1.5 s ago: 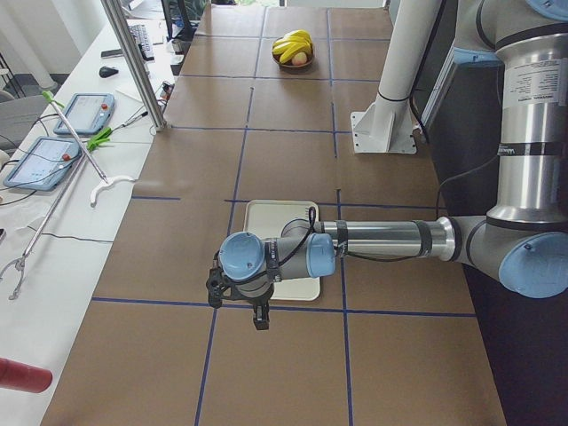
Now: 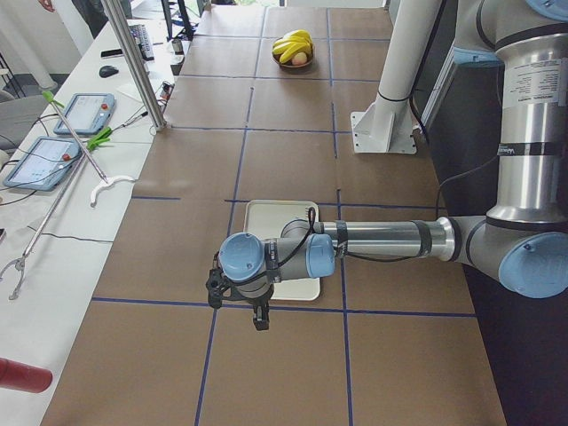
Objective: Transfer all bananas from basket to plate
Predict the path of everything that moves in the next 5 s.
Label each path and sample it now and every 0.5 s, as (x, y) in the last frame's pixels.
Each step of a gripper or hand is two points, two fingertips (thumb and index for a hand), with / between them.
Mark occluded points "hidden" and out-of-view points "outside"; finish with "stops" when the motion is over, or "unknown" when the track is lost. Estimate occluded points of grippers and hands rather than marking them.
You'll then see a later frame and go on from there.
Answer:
human hand on the left: (51, 11)/(53, 12) outside outside outside (110, 22)/(114, 20) outside outside outside outside (56, 4)/(51, 1) (63, 4)/(58, 1)
robot's right gripper: outside outside outside (286, 4)/outside (292, 20)/(288, 13) (305, 38)/(298, 31) (308, 46)/(300, 39) (308, 48)/(301, 42) stops

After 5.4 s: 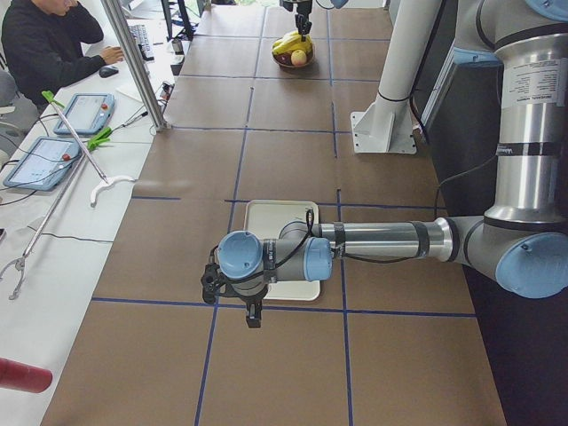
yellow banana: (294, 45) (281, 55) (274, 65) (280, 74) (287, 83) (290, 86) (291, 87) (293, 88) (283, 90) (261, 143) (258, 215)
human hand on the left: (69, 4)/(65, 1) (91, 19)/(92, 15) (106, 28)/(111, 25) outside outside outside outside outside outside (41, 3)/(39, 0) (79, 17)/(86, 14)
human hand on the right: (116, 48)/(122, 51) (117, 46)/(124, 49) (115, 41)/(122, 45) (106, 30)/(113, 34) (98, 20)/(105, 24) (101, 22)/(107, 26) (107, 28)/(112, 31) (113, 33)/(117, 36) (113, 33)/(117, 36) (113, 34)/(118, 38) (115, 37)/(120, 41)
robot's left gripper: (258, 317)/(258, 284) (238, 293)/(242, 261) (225, 225)/(226, 197) (243, 149)/(238, 125) (270, 103)/(262, 80) (282, 95)/(275, 73) (286, 93)/(279, 72) (283, 88)/(280, 79) (276, 91)/(273, 83) (255, 138)/(253, 131) (249, 227)/(248, 219)
robot's right gripper: (304, 40)/(301, 37) (287, 50)/(287, 48) (284, 63)/(284, 63) (290, 76)/(290, 77) (297, 83)/(296, 84) (299, 84)/(298, 85) (299, 84)/(298, 85) (300, 85)/(299, 86) (302, 80)/(299, 82) (298, 76)/(297, 78) (287, 64)/(288, 63)

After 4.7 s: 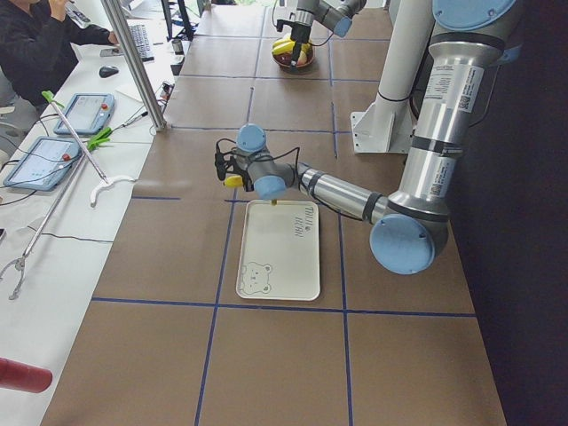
yellow banana: (251, 185) (265, 244) (272, 269) stops
human hand on the left: (61, 5)/(68, 2) (97, 28)/(103, 27) (110, 36)/(116, 36) (110, 35)/(116, 36) (109, 35)/(115, 36) (110, 35)/(116, 37) stops
human hand on the right: (114, 34)/(118, 38) (116, 40)/(121, 43) (117, 43)/(123, 47) (112, 39)/(120, 43) (109, 35)/(117, 39) (111, 41)/(119, 44) (114, 46)/(121, 49) stops
robot's left gripper: (247, 182)/(246, 174) (258, 255)/(257, 247) (266, 270)/(264, 262) (266, 274)/(263, 257) (267, 244)/(264, 220) (263, 197)/(258, 175) (265, 183)/(260, 162) stops
robot's right gripper: (293, 71)/(292, 72) (285, 57)/(285, 54) (284, 50)/(284, 46) (284, 48)/(283, 43) (287, 38)/(284, 32) (292, 21)/(289, 16) (295, 24)/(292, 18) (301, 32)/(298, 25) (302, 33)/(300, 27) stops

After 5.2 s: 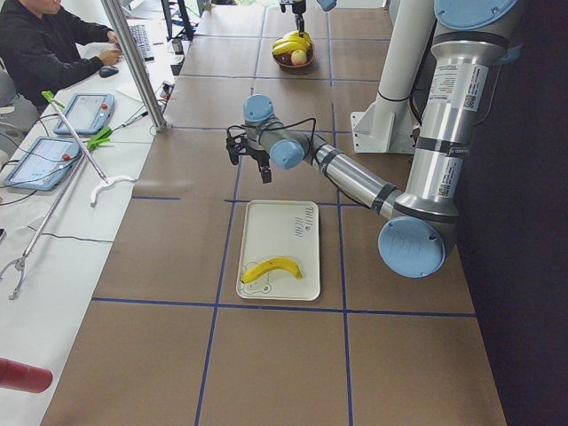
yellow banana: (298, 36) (288, 28) (277, 20) (275, 29) (282, 55) (289, 81) (292, 84) (294, 86) (283, 112) (271, 137) (263, 163)
robot's left gripper: (266, 182)/(261, 160) (266, 181)/(261, 160) (266, 181)/(261, 160) (268, 170)/(262, 150) (265, 142)/(258, 121) (264, 117)/(256, 96) (276, 100)/(268, 79) (284, 95)/(278, 81) (282, 92)/(279, 85) (268, 104)/(266, 97) (252, 178)/(250, 170)
robot's right gripper: (303, 36)/(301, 31) (300, 30)/(299, 27) (293, 15)/(292, 13) (274, 25)/(275, 24) (279, 61)/(280, 60) (294, 80)/(294, 81) (300, 86)/(300, 87) (300, 86)/(300, 87) (300, 83)/(300, 85) (293, 73)/(294, 75) (279, 51)/(281, 50)

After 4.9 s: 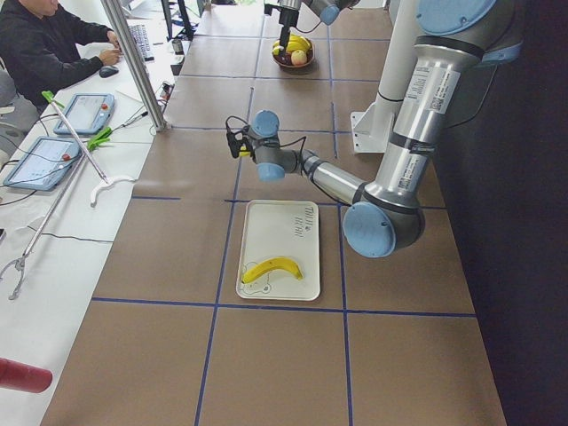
yellow banana: (262, 156) (267, 186) (273, 216) (278, 246) stops
robot's left gripper: (253, 157)/(251, 150) (264, 235)/(262, 227) (271, 252)/(269, 242) (277, 242)/(273, 218) (275, 209)/(270, 184) (272, 199)/(268, 175) stops
robot's right gripper: (281, 55)/(283, 55) (282, 47)/(281, 42) (283, 46)/(283, 40) (289, 45)/(289, 39) (300, 36)/(297, 28) (302, 34)/(299, 27) (301, 37)/(298, 29) (300, 38)/(297, 31) (299, 40)/(296, 33) (299, 40)/(297, 35) (299, 34)/(298, 31)

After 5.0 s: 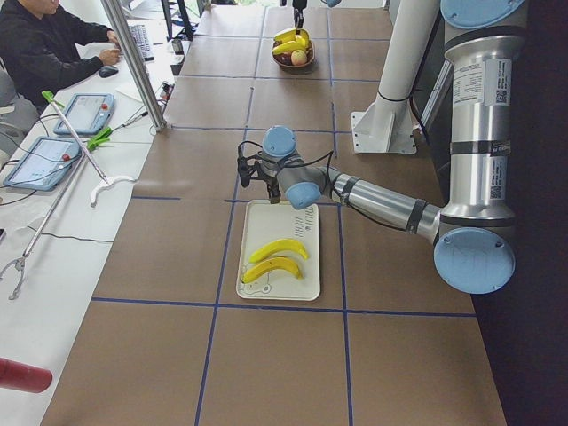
yellow banana: (293, 35) (285, 26) (282, 30) (289, 61) (294, 81) (295, 85) (296, 88) (294, 95) (281, 109) (268, 142) (272, 180)
robot's left gripper: (272, 199)/(267, 174) (271, 196)/(266, 172) (267, 172)/(262, 148) (265, 134)/(258, 111) (268, 115)/(260, 93) (284, 101)/(278, 79) (291, 100)/(285, 79) (290, 94)/(288, 87) (284, 98)/(282, 90) (263, 144)/(261, 137) (263, 216)/(261, 209)
robot's right gripper: (299, 33)/(298, 30) (298, 11)/(298, 10) (280, 26)/(281, 26) (284, 59)/(285, 59) (303, 83)/(303, 83) (306, 90)/(305, 91) (306, 91)/(305, 91) (306, 90)/(305, 91) (307, 84)/(305, 86) (304, 72)/(303, 72) (296, 62)/(296, 59)

